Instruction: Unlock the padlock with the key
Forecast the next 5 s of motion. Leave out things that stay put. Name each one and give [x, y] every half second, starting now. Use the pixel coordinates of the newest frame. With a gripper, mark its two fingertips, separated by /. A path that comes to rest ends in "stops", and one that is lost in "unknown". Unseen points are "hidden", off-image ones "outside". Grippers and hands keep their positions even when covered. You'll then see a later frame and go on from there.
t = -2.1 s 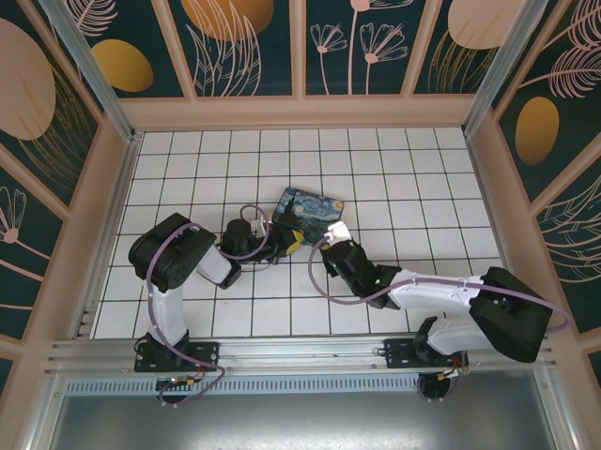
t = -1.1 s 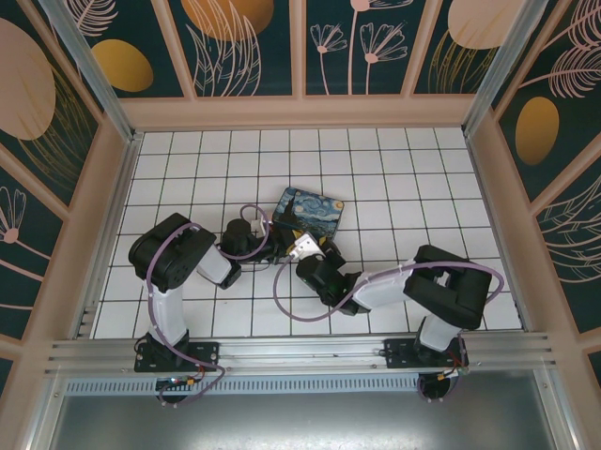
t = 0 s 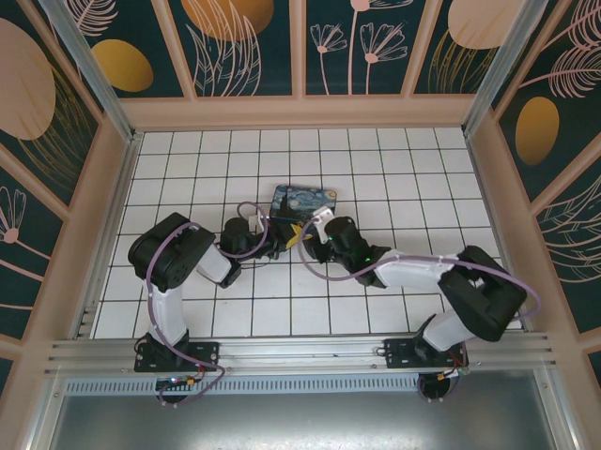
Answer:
blue Starry Night tin box: [302, 211] [304, 220] [299, 210] [292, 198] [286, 198] [286, 198] [286, 198] [286, 198] [293, 200] [302, 203] [302, 203]
small blue padlock: [300, 235] [300, 247] [292, 239] [285, 227] [284, 225] [284, 225] [284, 225] [284, 225] [290, 228] [299, 233] [299, 233]
robot's left gripper: [300, 233]/[301, 232] [297, 246]/[298, 245] [286, 252]/[296, 239] [276, 231]/[291, 222] [271, 216]/[292, 209] [258, 201]/[278, 190] [240, 175]/[262, 163] [235, 178]/[256, 166] [255, 187]/[270, 174] [270, 207]/[284, 195] [260, 197]/[276, 185]
robot's right gripper: [308, 238]/[319, 231] [312, 243]/[325, 243] [295, 233]/[307, 237] [298, 213]/[308, 221] [319, 209]/[329, 219] [331, 212]/[341, 221] [332, 223]/[344, 231] [325, 229]/[338, 234] [316, 232]/[329, 237] [310, 229]/[321, 231] [307, 238]/[318, 239]

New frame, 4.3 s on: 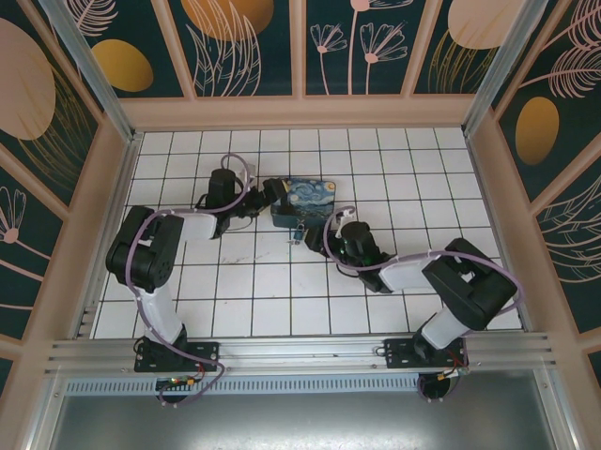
blue Starry Night tin box: [302, 203] [302, 203] [302, 203] [302, 203] [307, 207] [311, 210] [313, 211] [314, 212] [316, 211] [318, 209] [320, 206]
small blue padlock: [299, 233] [299, 233] [299, 233] [299, 233] [309, 237] [312, 238] [314, 240] [316, 239] [320, 237] [324, 233] [328, 228]
small silver keys on ring: [293, 242] [293, 242] [293, 242] [293, 242] [302, 244] [305, 245] [306, 246] [309, 247] [312, 245] [316, 241] [322, 236]
robot's left gripper: [271, 200]/[286, 188] [263, 196]/[278, 184] [259, 198]/[275, 186] [260, 197]/[275, 185] [258, 194]/[274, 182] [261, 192]/[286, 185] [268, 199]/[297, 201] [266, 202]/[296, 209] [268, 202]/[298, 209] [270, 202]/[299, 208] [274, 200]/[302, 207]
robot's right gripper: [308, 232]/[321, 234] [308, 232]/[319, 234] [301, 233]/[312, 235] [303, 232]/[303, 232] [316, 235]/[316, 235] [317, 236]/[317, 236] [319, 238]/[320, 238] [322, 238]/[322, 238] [328, 236]/[328, 236] [330, 234]/[330, 234] [336, 227]/[336, 227]

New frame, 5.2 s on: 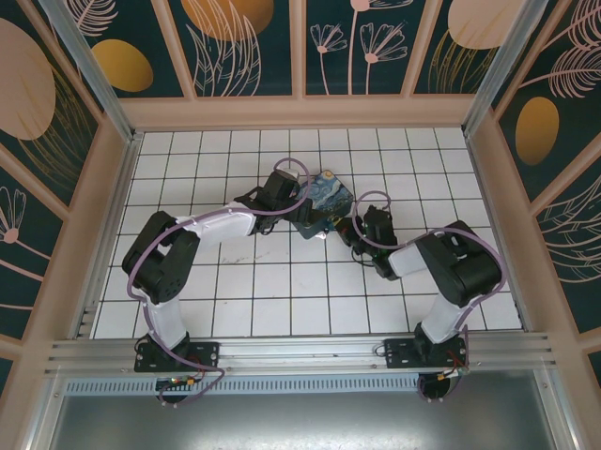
small blue padlock: [330, 226] [331, 225] [332, 224] [332, 224] [332, 224] [331, 222] [331, 219] hidden hidden hidden [310, 270]
small silver keys on ring: [324, 233] [326, 233] [327, 233] [328, 233] [328, 233] [328, 233] [328, 231] hidden hidden hidden [306, 280]
robot's left gripper: [275, 200]/[303, 206] [278, 200]/[305, 206] [279, 199]/[306, 205] [280, 199]/[306, 205] [280, 199]/[306, 205] [279, 198]/[306, 204] [279, 197]/[305, 203] [282, 196]/[306, 201] [281, 195]/[307, 201] [274, 198]/[304, 205] [249, 185]/[282, 186]
robot's right gripper: [338, 224]/[338, 224] [345, 220]/[345, 220] [355, 229]/[355, 229] [342, 220]/[347, 227] [330, 220]/[338, 227] [331, 220]/[339, 225] [334, 219]/[334, 220] [341, 208]/[341, 208] [351, 219]/[351, 219] [303, 256]/[303, 256] [304, 267]/[309, 270]

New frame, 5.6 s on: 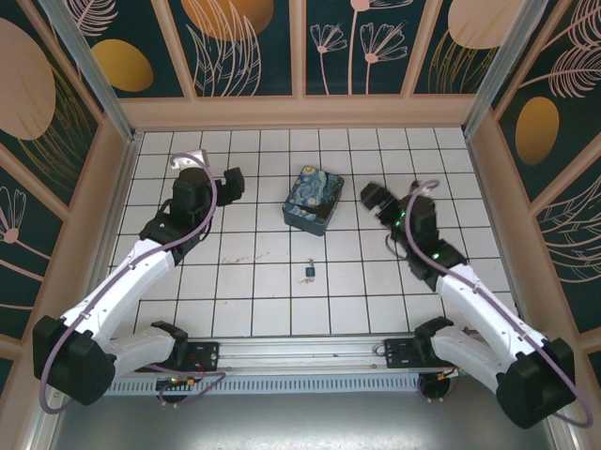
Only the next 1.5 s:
robot's left gripper: [198, 180]/[233, 172] [153, 188]/[188, 176] [154, 210]/[187, 201] [160, 208]/[193, 202]
robot's right gripper: [368, 189]/[390, 207] [415, 188]/[444, 204] [412, 209]/[444, 218] [409, 204]/[439, 209]

